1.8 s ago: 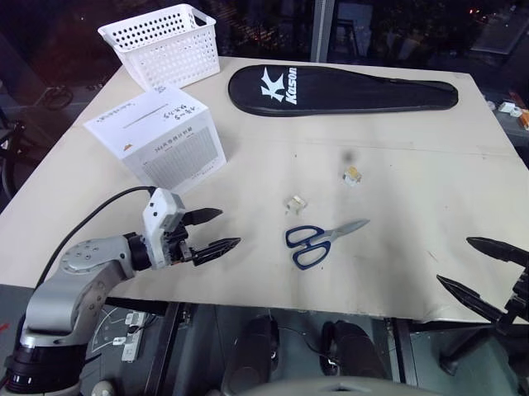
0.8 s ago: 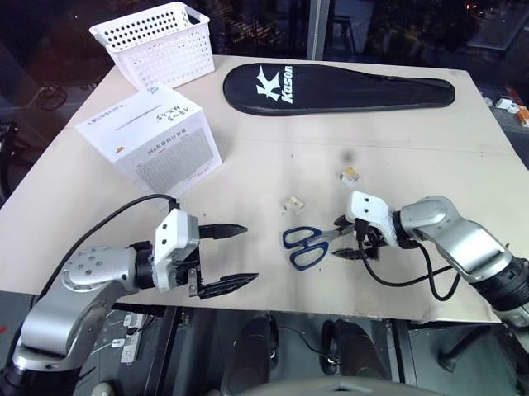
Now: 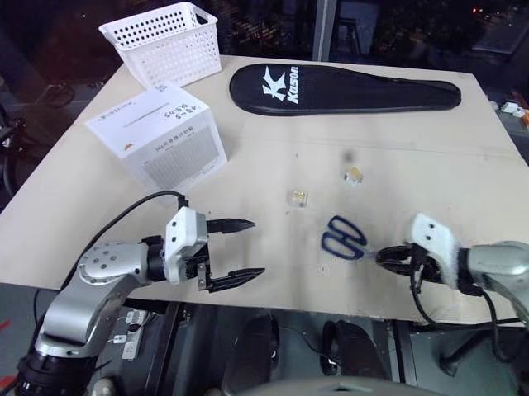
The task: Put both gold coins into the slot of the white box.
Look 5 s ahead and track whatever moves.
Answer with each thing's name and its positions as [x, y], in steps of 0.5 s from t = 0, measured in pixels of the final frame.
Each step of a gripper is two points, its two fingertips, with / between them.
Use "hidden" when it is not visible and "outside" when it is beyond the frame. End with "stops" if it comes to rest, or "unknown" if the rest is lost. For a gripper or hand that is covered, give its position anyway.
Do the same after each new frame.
blue-handled scissors: [359, 247] [442, 233] stops
gold coin: [352, 172] [352, 172] [352, 172] [352, 172] [350, 172] [336, 175] [320, 178] [306, 183] [304, 184] [302, 186] [235, 136]
left gripper: [255, 224]/[265, 269] [268, 212]/[278, 256] [259, 203]/[274, 242] [250, 195]/[270, 228] [249, 196]/[270, 230] [261, 186]/[277, 212] [276, 172]/[287, 190] [292, 169]/[299, 183] [295, 175]/[300, 186] [297, 181]/[301, 189] [233, 135]/[234, 140]
right gripper: [377, 253]/[376, 261] [445, 232]/[431, 247] [400, 200]/[391, 210] [355, 169]/[350, 173] [351, 169]/[347, 173] [338, 172]/[335, 177] [323, 176]/[320, 182] [310, 181]/[308, 188] [308, 183]/[305, 190] [306, 184]/[303, 191] [317, 158]/[306, 187]

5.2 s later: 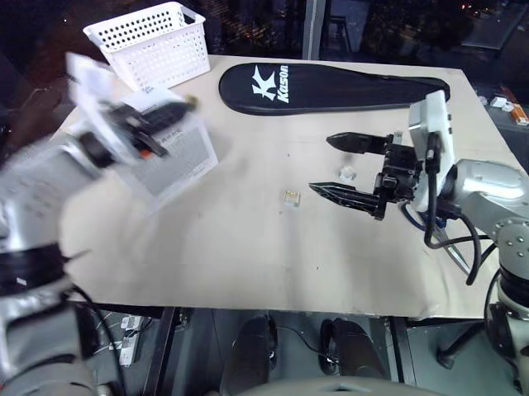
gold coin: [191, 102] [137, 90] [138, 102] hidden hidden hidden hidden hidden hidden hidden hidden
gold coin: [296, 195] [296, 195] [296, 195] [296, 195] [296, 195] [296, 194] [294, 192] [293, 191] [283, 163] [279, 166] [280, 168]
left gripper: [189, 102]/[190, 106] [137, 88]/[139, 92] [144, 108]/[147, 112] [178, 143]/[183, 151] [213, 178]/[219, 190] [232, 198]/[240, 211] [233, 195]/[242, 208] [235, 192]/[244, 205] [246, 178]/[251, 188] [274, 166]/[276, 171] [275, 168]/[278, 173]
right gripper: [326, 139]/[308, 184] [334, 126]/[314, 178] [337, 130]/[317, 186] [326, 147]/[308, 190] [315, 164]/[298, 195] [300, 180]/[287, 200] [297, 184]/[289, 196] [294, 188]/[291, 192] [287, 160]/[284, 166] [282, 163]/[279, 170] [284, 166]/[281, 173]

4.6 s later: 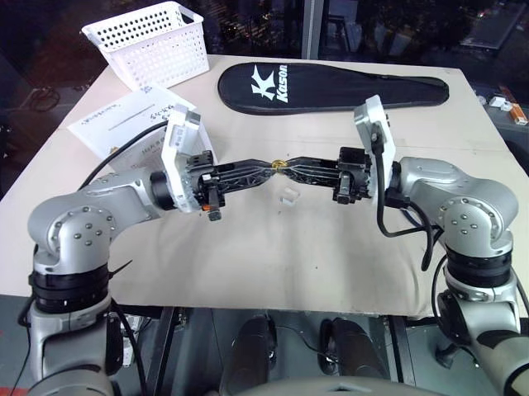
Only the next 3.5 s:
gold coin: [279, 166] [281, 169] [282, 172] [234, 130] [126, 74] [135, 104] hidden hidden
left gripper: [274, 166]/[277, 171] [276, 168]/[278, 173] [277, 171]/[279, 176] [229, 130]/[231, 134] [122, 73]/[125, 77] [131, 107]/[133, 110] [163, 99]/[168, 107] [211, 78]/[220, 92]
right gripper: [283, 163]/[280, 170] [285, 166]/[281, 173] [287, 169]/[283, 177] [317, 149]/[304, 188] [350, 134]/[331, 178] [351, 137]/[331, 182] [356, 135]/[336, 181] [361, 133]/[341, 180]

